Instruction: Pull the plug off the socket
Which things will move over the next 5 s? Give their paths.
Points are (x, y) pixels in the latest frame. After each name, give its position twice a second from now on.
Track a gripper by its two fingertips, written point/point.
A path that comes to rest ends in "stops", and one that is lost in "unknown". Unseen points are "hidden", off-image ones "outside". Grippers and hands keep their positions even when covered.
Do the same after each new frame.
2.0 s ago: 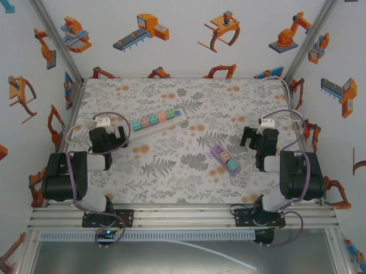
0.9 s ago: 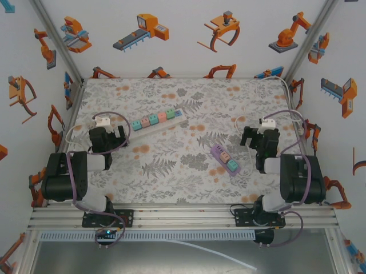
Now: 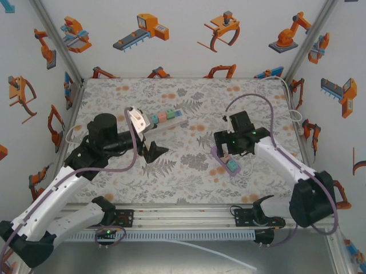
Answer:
purple power strip: (225, 160) (225, 160) (206, 172) (194, 180) (189, 186) stops
teal plug: (232, 166) (232, 166) (215, 175) hidden hidden (200, 187) hidden hidden hidden hidden hidden
brownish pink plug: (225, 157) (225, 157) hidden hidden hidden (189, 186) stops
robot's left gripper: (159, 121)/(170, 144) (159, 143)/(164, 166) (156, 147)/(161, 171) (155, 152)/(158, 176) (157, 153)/(159, 179) (160, 147)/(172, 154) (167, 171)/(174, 170) (171, 176)/(175, 176) (172, 176)/(178, 177) (174, 176)/(180, 176) (170, 179)/(177, 181)
robot's right gripper: (217, 144)/(236, 141) (217, 155)/(228, 150) (199, 162)/(205, 155) (182, 185)/(185, 176) (181, 189)/(183, 174) (198, 189)/(198, 174) (192, 191)/(192, 183) (192, 190)/(192, 183) stops

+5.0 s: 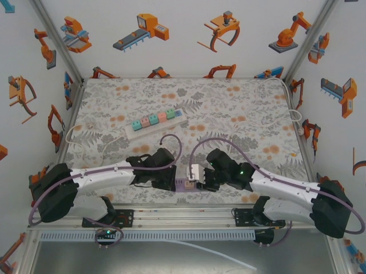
purple power strip: (190, 185) (182, 186) stops
teal plug: hidden (193, 184) (192, 184) (193, 184) (194, 184) (192, 182) (208, 170) (223, 157) (237, 150) (237, 156) (238, 156)
brownish pink plug: (190, 184) (182, 185) stops
robot's left gripper: (170, 179)/(177, 181) (164, 175)/(173, 176) (163, 176)/(173, 176) (165, 177)/(173, 177) (164, 177)/(172, 177) (164, 177)/(172, 177) (155, 177)/(165, 178) (164, 166)/(175, 171) (163, 164)/(178, 172) (158, 160)/(174, 167) (157, 161)/(174, 167)
robot's right gripper: (193, 188)/(193, 181) (186, 187)/(186, 180) (185, 187)/(185, 180) (185, 187)/(185, 180) (186, 186)/(186, 179) (184, 184)/(184, 177) (183, 170)/(185, 164) (201, 130)/(206, 129) (245, 140)/(248, 143) (243, 147)/(247, 152) (246, 145)/(253, 154)

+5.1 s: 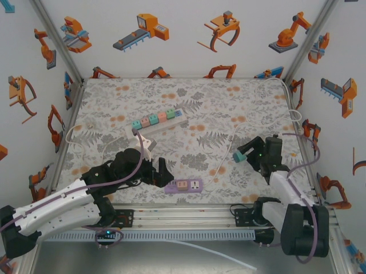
brownish pink plug: (182, 185) (182, 185) (182, 185) (182, 185) (180, 183) (179, 183) (177, 179) (194, 157) (226, 141) (248, 146) (246, 147)
robot's left gripper: (157, 161)/(173, 167) (149, 161)/(167, 164) (146, 167)/(164, 168) (150, 172)/(166, 172) (163, 175)/(171, 174) (166, 173)/(173, 172) (165, 173)/(172, 172) (159, 176)/(166, 176) (162, 171)/(169, 172) (163, 168)/(175, 174) (161, 166)/(174, 173)
robot's right gripper: (247, 144)/(254, 153) (218, 143)/(228, 141) (182, 181)/(184, 166) (176, 185)/(176, 179) (174, 184)/(174, 178) (174, 184)/(174, 177) (174, 183)/(174, 176) (176, 166)/(178, 160) (237, 127)/(241, 128) (257, 140)/(260, 145) (255, 140)/(257, 146)

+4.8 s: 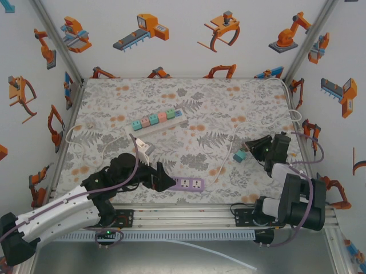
white power strip: (156, 124) (156, 124) (156, 124) (156, 124) (156, 124) (161, 131) (167, 140) (173, 149) (174, 153) stops
green plug: (170, 114) (170, 114) (170, 114) (170, 114) (170, 114) (176, 122) (183, 132) (190, 142) (191, 146) stops
salmon pink plug: (162, 116) (162, 116) (162, 116) (162, 116) (162, 116) hidden hidden hidden hidden hidden (181, 149)
robot's left gripper: (162, 166)/(175, 173) (161, 166)/(174, 172) (156, 165)/(171, 171) (141, 122)/(161, 124) (159, 98)/(172, 110) (166, 109)/(177, 121) (169, 114)/(176, 123) (189, 137)/(192, 148) (190, 145)/(193, 158) (190, 136)/(195, 155) (150, 116)/(168, 128)
robot's right gripper: (255, 139)/(257, 144) (255, 142)/(259, 150) (256, 138)/(264, 149) (197, 151)/(211, 140) (193, 164)/(203, 146) (198, 166)/(209, 148) (198, 167)/(209, 149) (200, 165)/(211, 148) (202, 165)/(213, 147) (202, 165)/(213, 147) (192, 155)/(201, 135)

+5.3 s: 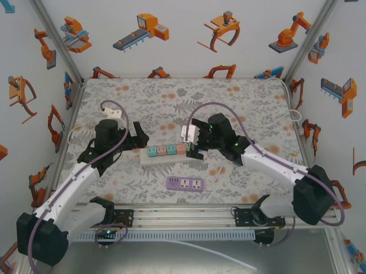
green plug: (191, 148) (191, 148) (191, 148) (191, 148) (191, 148) (191, 148) (190, 147) (189, 142) (187, 138) (207, 131) (241, 122)
robot's left gripper: (127, 130)/(146, 128) (124, 140)/(138, 133) (128, 146)/(138, 140) (134, 152)/(141, 148) (136, 150)/(144, 147) (137, 147)/(146, 144) (137, 146)/(146, 143) (137, 144)/(146, 141) (136, 146)/(146, 144) (140, 142)/(150, 140) (155, 138)/(167, 146)
robot's right gripper: (182, 149)/(186, 129) (182, 148)/(183, 134) (183, 149)/(183, 142) (183, 149)/(183, 143) (183, 149)/(183, 143) (182, 145)/(183, 139) (182, 148)/(182, 142) (181, 147)/(182, 141) (178, 140)/(179, 133) (195, 115)/(199, 111) (245, 110)/(249, 113)

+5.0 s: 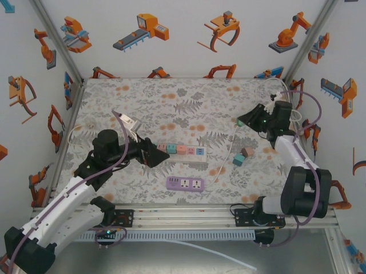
green plug: (241, 122) (246, 134) (246, 139) (248, 140) hidden hidden hidden hidden hidden hidden hidden
robot's left gripper: (155, 138)/(167, 146) (163, 142)/(172, 155) (163, 141)/(173, 154) (149, 136)/(165, 145) (126, 137)/(145, 133) (123, 142)/(137, 135) (129, 146)/(138, 141) (136, 147)/(143, 144) stops
robot's right gripper: (246, 110)/(249, 113) (251, 126)/(254, 130) (251, 129)/(255, 135) (254, 125)/(261, 131) (199, 124)/(208, 119) (175, 149)/(178, 139) (171, 150)/(172, 144) stops

